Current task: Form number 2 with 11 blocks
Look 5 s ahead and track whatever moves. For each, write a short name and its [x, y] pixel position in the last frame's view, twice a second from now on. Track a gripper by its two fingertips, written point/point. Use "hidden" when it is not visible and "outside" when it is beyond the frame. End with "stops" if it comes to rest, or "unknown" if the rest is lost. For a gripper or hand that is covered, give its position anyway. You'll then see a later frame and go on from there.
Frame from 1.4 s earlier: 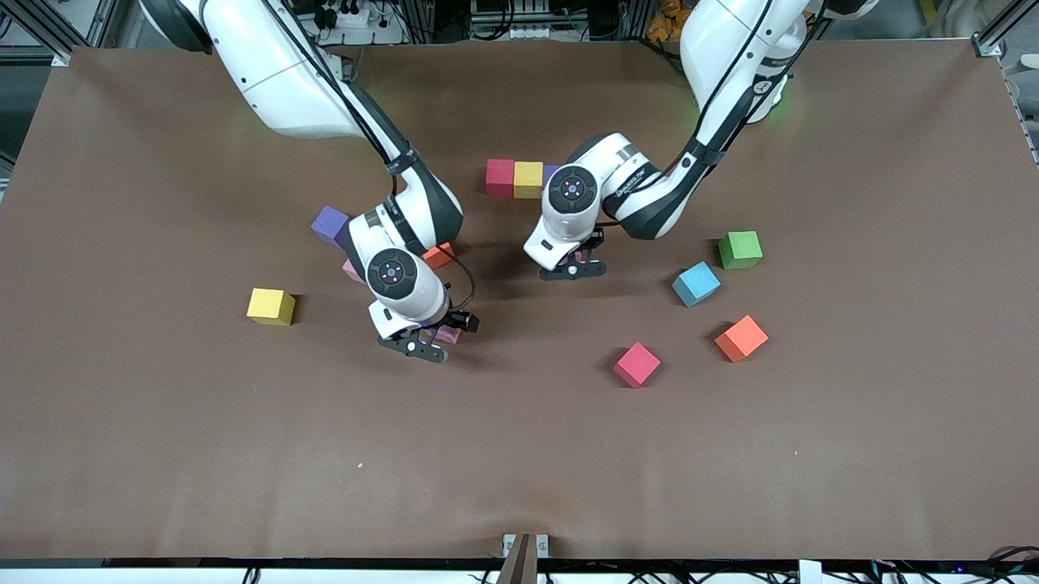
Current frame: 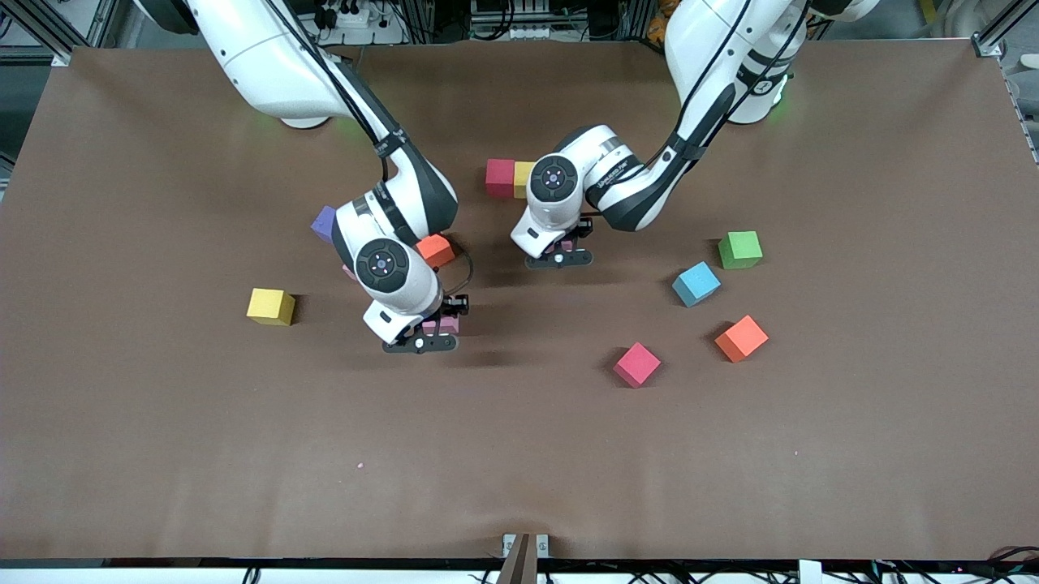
pink block: [440, 324] [450, 309] [460, 294] [478, 275] [499, 258] [508, 253] [514, 246] [518, 243] [521, 242] stops
robot's left gripper: [545, 240]/[568, 238] [541, 242]/[581, 237] [561, 257]/[604, 249] [604, 310]/[648, 293] [633, 348]/[674, 329] [644, 362]/[684, 341] [638, 372]/[676, 351] [653, 384]/[691, 362] [716, 367]/[756, 349] [728, 342]/[766, 323] [731, 339]/[768, 320]
robot's right gripper: [427, 315]/[454, 314] [423, 309]/[449, 302] [426, 302]/[450, 289] [463, 272]/[483, 255] [490, 260]/[501, 238] [499, 268]/[502, 244] [515, 253]/[515, 230] [517, 254]/[515, 232] stops

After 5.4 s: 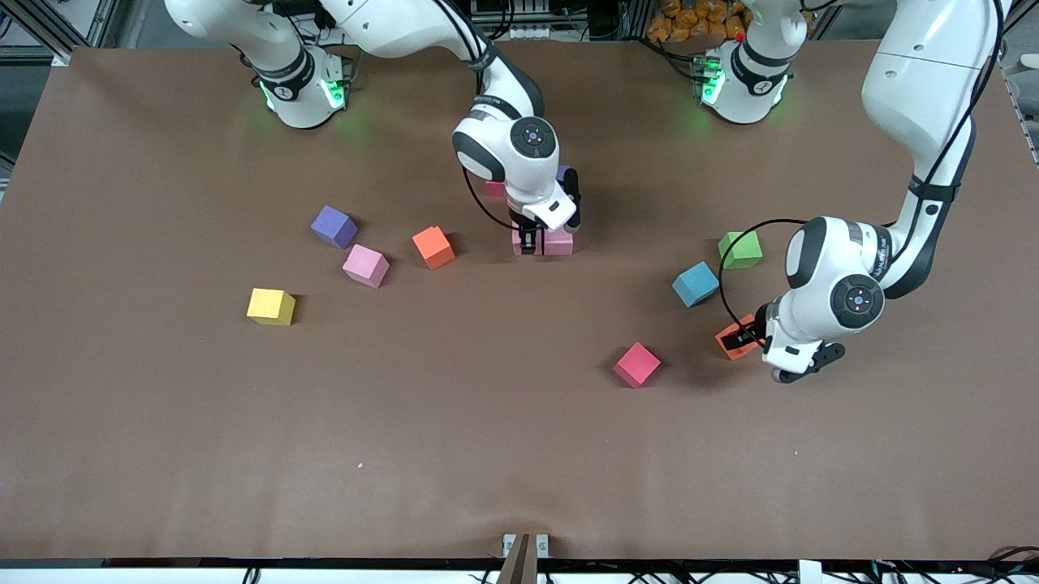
orange block: [742, 339] [742, 339] [740, 343] [733, 347] [712, 347] [696, 342] [664, 314] [627, 290] [589, 270] [552, 250] [535, 245]
robot's left gripper: [730, 340]/[767, 321] [731, 341]/[755, 329] [733, 346]/[756, 334] [725, 350]/[749, 338] [704, 348]/[729, 337] [691, 345]/[715, 332] [654, 324]/[674, 303] [629, 302]/[643, 276] [591, 278]/[598, 251] [551, 262]/[555, 234] [525, 254]/[528, 227]
robot's right gripper: [526, 249]/[525, 226] [526, 249]/[525, 227] [526, 249]/[526, 227] [528, 248]/[529, 226] [528, 253]/[530, 218] [528, 251]/[530, 214] [527, 245]/[528, 207] [481, 263]/[493, 224] [444, 259]/[472, 229] [421, 258]/[454, 234] [421, 253]/[454, 231]

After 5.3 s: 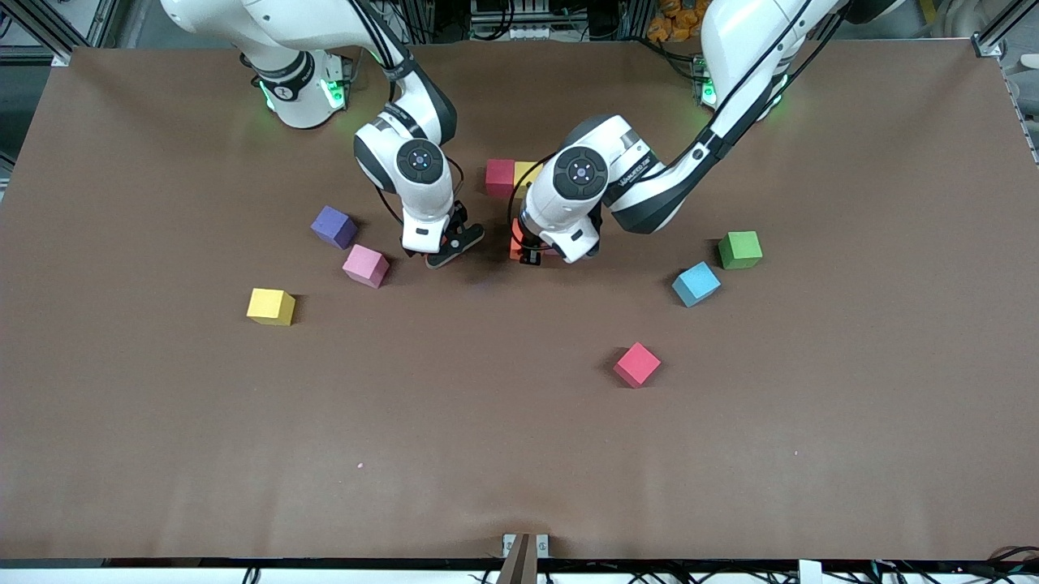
orange block: [526, 242] [513, 236] [500, 232] [494, 230] [494, 232] [496, 230] [498, 230] stops
orange block: hidden hidden [417, 278] [404, 294] stops
robot's left gripper: [523, 252]/[525, 225] [511, 245]/[511, 218] [493, 239]/[491, 213] [490, 239]/[489, 214] [490, 241]/[490, 217] [492, 239]/[493, 215] [494, 238]/[495, 214] [496, 239]/[496, 216] [497, 242]/[498, 218] [501, 246]/[501, 222] [501, 252]/[501, 214]
robot's right gripper: [421, 252]/[452, 232] [417, 260]/[438, 248] [401, 277]/[423, 264] [385, 296]/[409, 283] stops

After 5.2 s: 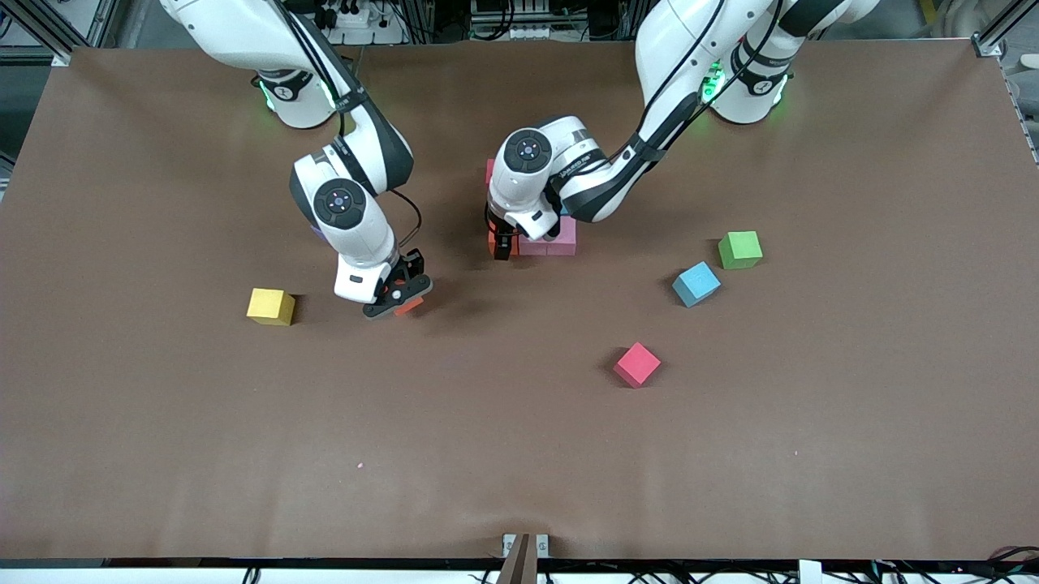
orange block: [406, 298] [406, 291] [430, 288] [474, 281] [492, 277] [500, 273] [503, 268] stops
robot's left gripper: [498, 252]/[499, 214] [502, 249]/[504, 210] [557, 302]/[567, 262] [614, 338]/[637, 301] [640, 369]/[663, 332] [644, 374]/[668, 336] [641, 377]/[666, 341] [636, 381]/[661, 345] [630, 380]/[655, 345] stops
robot's right gripper: [386, 297]/[410, 284] [391, 290]/[416, 278] [415, 285]/[440, 277] [457, 277]/[482, 273] [484, 271]/[509, 269] [486, 268]/[511, 268] [489, 264]/[514, 264] [491, 262]/[515, 262] [490, 262]/[515, 262] [490, 261]/[515, 261] [479, 259]/[520, 259]

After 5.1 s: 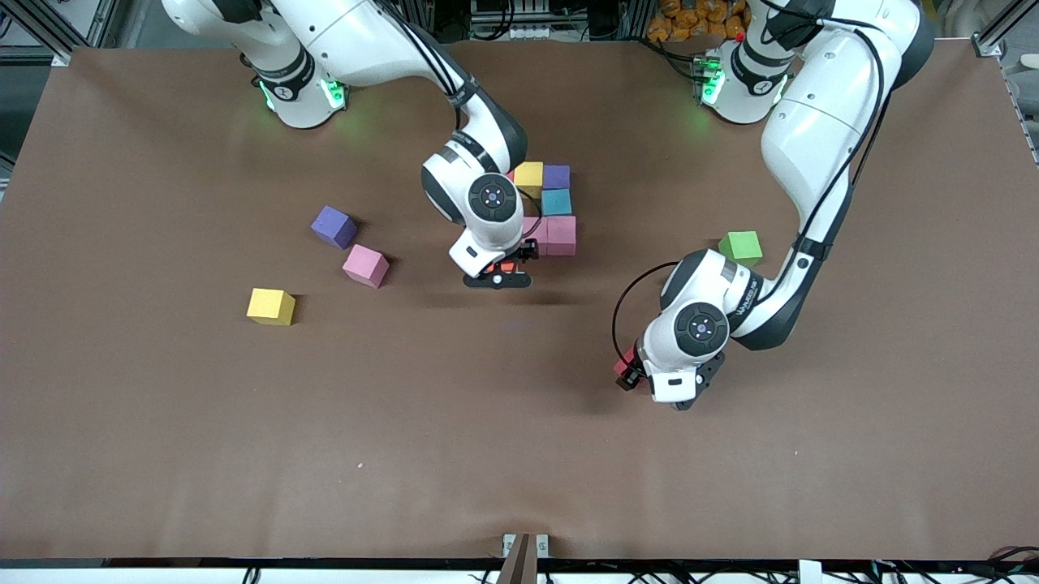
crimson block: [636, 365] [625, 366] [611, 366] [577, 350] hidden hidden [524, 310] [518, 305] [515, 302] [511, 298] [508, 296]
robot's left gripper: [627, 376]/[651, 345] [629, 372]/[645, 352] [603, 369]/[620, 351] [568, 354]/[588, 339] [535, 329]/[558, 318] [517, 318]/[541, 309] [505, 311]/[530, 304] [500, 305]/[525, 300] [496, 299]/[521, 296] stops
robot's right gripper: [480, 259]/[521, 259] [461, 270]/[504, 272] [426, 281]/[470, 283] [385, 277]/[428, 282] [341, 263]/[381, 273] [335, 261]/[374, 272] [340, 260]/[377, 272] [345, 261]/[381, 274] [345, 261]/[382, 273] [345, 261]/[382, 273] [353, 266]/[378, 274]

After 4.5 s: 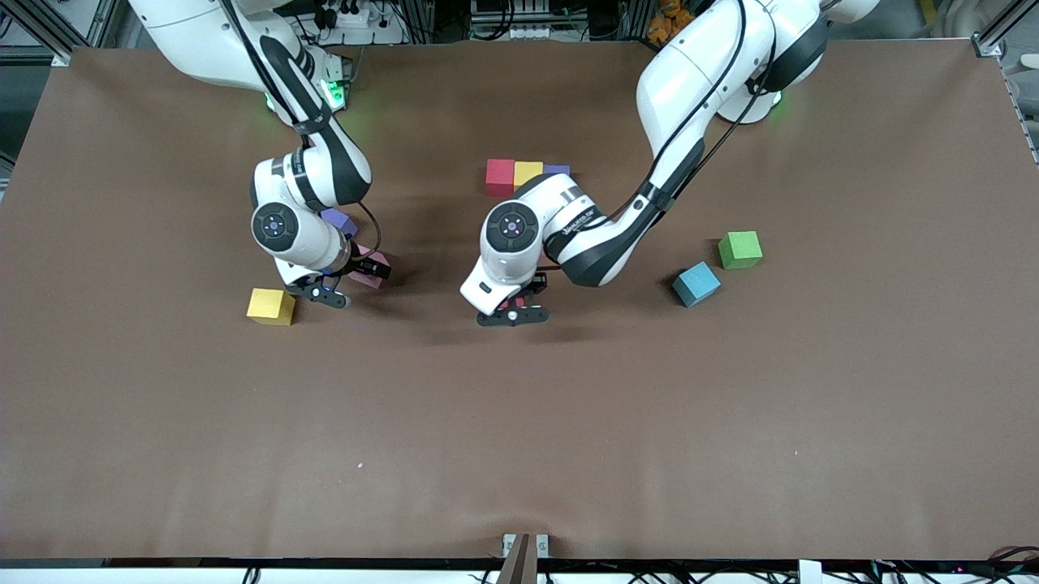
pink block: [367, 268] [368, 272] [373, 284] [379, 298] [385, 310] [384, 310] [384, 310] [385, 310] [400, 304] [422, 297] [510, 269]
robot's left gripper: [494, 296]/[519, 294] [492, 292]/[517, 291] [492, 290]/[516, 289] [493, 290]/[517, 289] [492, 289]/[517, 289] [493, 289]/[517, 288] [492, 288]/[516, 287] [485, 286]/[522, 285] [485, 295]/[529, 291] [564, 306]/[613, 295] [675, 305]/[721, 285]
robot's right gripper: [345, 261]/[382, 273] [353, 266]/[378, 274] [354, 281]/[380, 287] [360, 301]/[387, 305] [370, 309]/[398, 310] [370, 310]/[396, 310] [370, 310]/[396, 310] [370, 310]/[396, 310] [373, 308]/[400, 308] [405, 297]/[433, 294] [492, 278]/[519, 267]

